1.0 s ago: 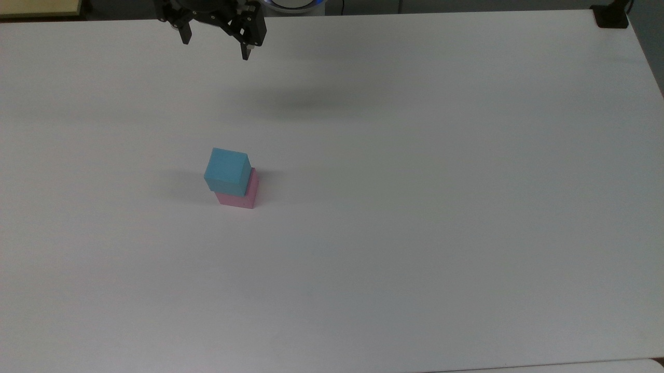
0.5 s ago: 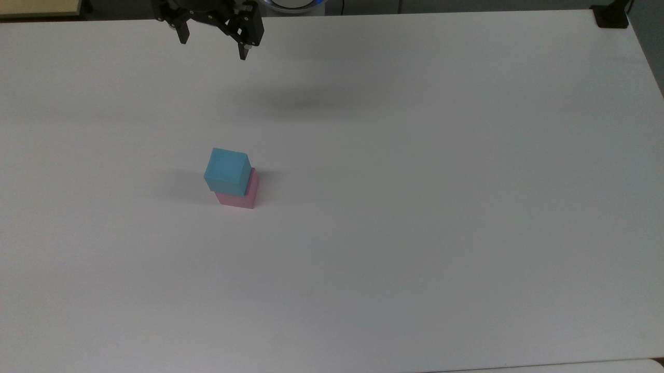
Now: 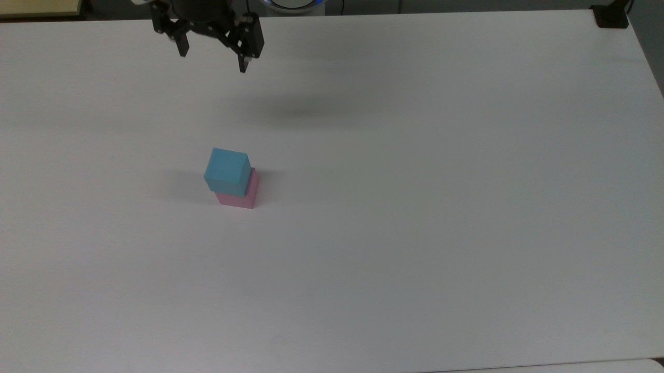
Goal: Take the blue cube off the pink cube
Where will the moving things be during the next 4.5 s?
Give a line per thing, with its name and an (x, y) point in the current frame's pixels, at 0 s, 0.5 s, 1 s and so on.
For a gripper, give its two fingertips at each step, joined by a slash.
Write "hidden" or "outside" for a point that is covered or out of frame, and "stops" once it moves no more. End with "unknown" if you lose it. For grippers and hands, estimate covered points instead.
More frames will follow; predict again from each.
blue cube: (228, 172) (228, 172) (228, 172) (214, 172) (141, 152) (100, 155) (93, 164) stops
gripper: (187, 55)/(241, 69) (196, 121)/(247, 133) (204, 166)/(252, 178) (207, 174)/(238, 182) (134, 157)/(167, 163) (69, 148)/(100, 152) (76, 170)/(116, 175) (61, 115)/(111, 127) (165, 60)/(220, 69) (197, 53)/(252, 61)

